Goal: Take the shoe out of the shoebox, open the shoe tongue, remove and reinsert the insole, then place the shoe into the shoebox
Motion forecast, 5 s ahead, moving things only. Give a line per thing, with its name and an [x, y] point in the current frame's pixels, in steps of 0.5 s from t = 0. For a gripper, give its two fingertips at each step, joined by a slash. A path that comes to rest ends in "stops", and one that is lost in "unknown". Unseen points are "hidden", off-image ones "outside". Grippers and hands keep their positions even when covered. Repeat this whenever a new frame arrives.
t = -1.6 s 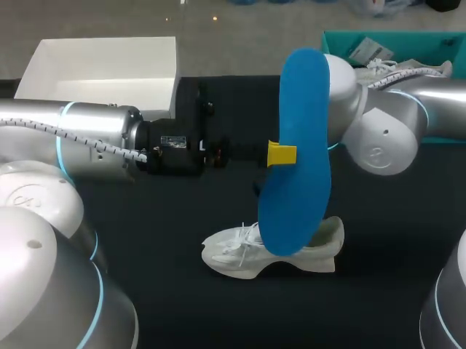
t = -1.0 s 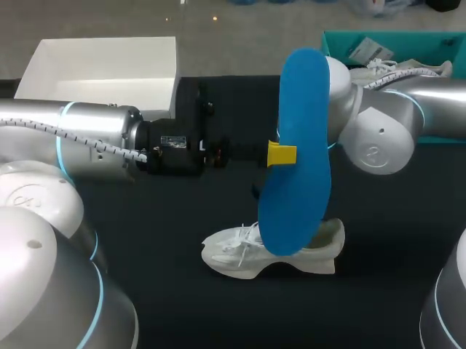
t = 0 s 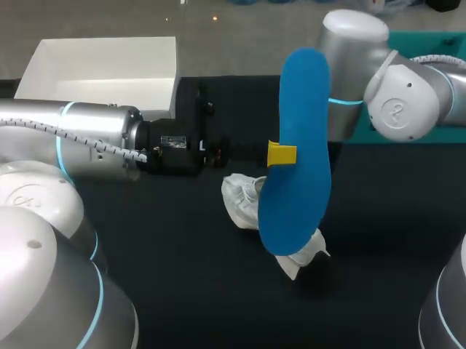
robot's right gripper: [294, 216]/[295, 215] [295, 212]/[296, 212] [292, 220]/[294, 220] [281, 229]/[283, 229] [280, 230]/[281, 230] [274, 223]/[288, 227] [286, 200]/[316, 213] [288, 189]/[317, 206] [317, 141]/[332, 172] [351, 123]/[355, 157] [361, 127]/[358, 161]

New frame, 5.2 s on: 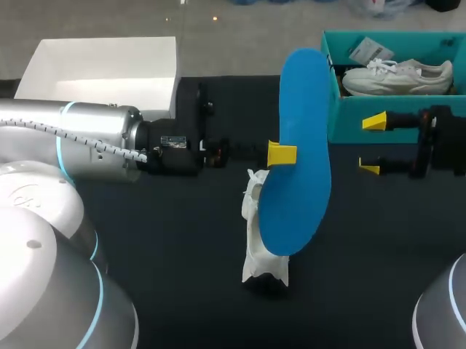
blue and black insole: [299, 156] [299, 156] [299, 156] [294, 155] [289, 154] [285, 152] [288, 151] [290, 150] [293, 149] [301, 152] [323, 160]
robot's left gripper: [295, 154]/[295, 154] [295, 154]/[295, 154] [295, 154]/[295, 154] [289, 168]/[290, 170] [284, 166]/[284, 168] [280, 158]/[280, 161] [292, 150]/[291, 153] [287, 145]/[287, 148] [287, 147]/[286, 150] [296, 145]/[296, 147] [321, 162]/[320, 164]
robot's right gripper: [362, 128]/[360, 161] [367, 123]/[362, 156] [367, 122]/[362, 156] [367, 122]/[362, 156] [367, 122]/[362, 156] [367, 123]/[362, 156] [367, 122]/[362, 156] [367, 122]/[362, 156] [367, 122]/[362, 156] [367, 122]/[362, 156] [356, 120]/[352, 152]

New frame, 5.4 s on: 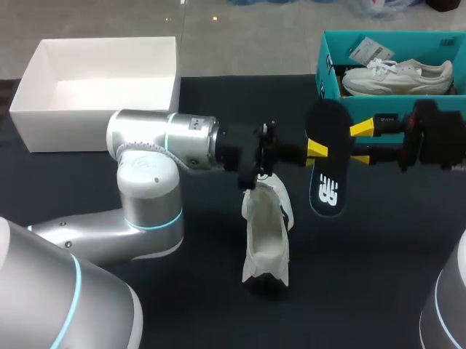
blue and black insole: [329, 156] [337, 156] [339, 158] [338, 164] [336, 171] [332, 172] [331, 171] [324, 174] [317, 177] stops
robot's left gripper: [327, 154]/[326, 155] [336, 155]/[336, 157] [337, 158]/[336, 161] [322, 144]/[313, 171] [306, 122]/[287, 160] [302, 102]/[272, 137] [312, 97]/[270, 121] [319, 98]/[273, 113] [331, 112]/[283, 118] [337, 116]/[290, 117] [347, 120]/[299, 119]
robot's right gripper: [350, 134]/[349, 151] [344, 136]/[343, 150] [342, 145]/[342, 147] [341, 149]/[341, 151] [338, 157]/[338, 159] [334, 158]/[334, 160] [334, 155]/[334, 157] [330, 156]/[330, 158] [318, 162]/[319, 164] stops

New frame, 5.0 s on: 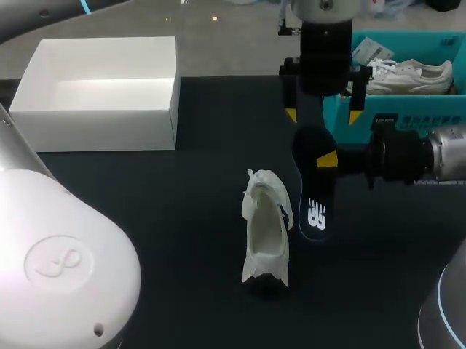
robot's left gripper: [347, 120]/[299, 119] [347, 120]/[299, 119] [347, 120]/[299, 119] [347, 120]/[299, 119] [347, 120]/[299, 119] [347, 120]/[299, 119] [347, 120]/[299, 119] [352, 114]/[304, 115] [345, 99]/[298, 112] [325, 91]/[284, 117] [317, 94]/[285, 123]

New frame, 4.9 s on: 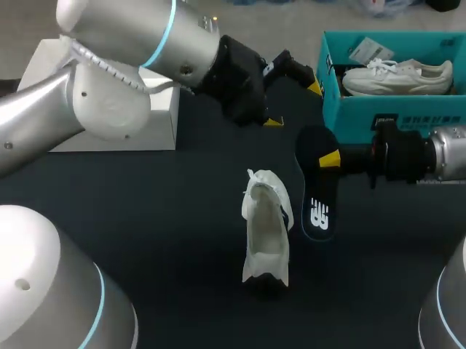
blue and black insole: [317, 180] [318, 178] [321, 161] [320, 155] [312, 157] [308, 165] [308, 164] [309, 164] [304, 164] [301, 162] [296, 163]
robot's left gripper: [317, 91]/[284, 119] [303, 102]/[281, 136] [285, 112]/[275, 150] [281, 118]/[274, 153] [293, 117]/[286, 150] [300, 126]/[298, 143] [308, 135]/[306, 142] [308, 139]/[308, 141] [302, 139]/[301, 141] [297, 135]/[296, 138] [291, 138]/[291, 140]
robot's right gripper: [320, 165]/[320, 167] [320, 163]/[320, 165] [323, 147]/[323, 148] [326, 137]/[326, 139] [316, 140]/[316, 142] [311, 149]/[311, 151] [310, 149]/[310, 151] [314, 145]/[314, 153] [349, 125]/[349, 158] [364, 120]/[367, 156] [387, 137]/[396, 167]

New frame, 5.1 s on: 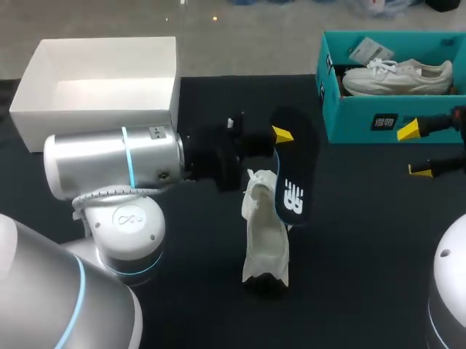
blue and black insole: [296, 164] [293, 164] [293, 164] [293, 171] [293, 210] [287, 228] [280, 240] [275, 247] stops
robot's left gripper: [291, 138]/[290, 140] [288, 138]/[287, 141] [288, 137]/[288, 140] [291, 141]/[291, 144] [295, 191]/[295, 194] [283, 226]/[283, 229] [278, 230]/[278, 234] stops
robot's right gripper: [397, 139]/[408, 168] [430, 143]/[448, 172] stops

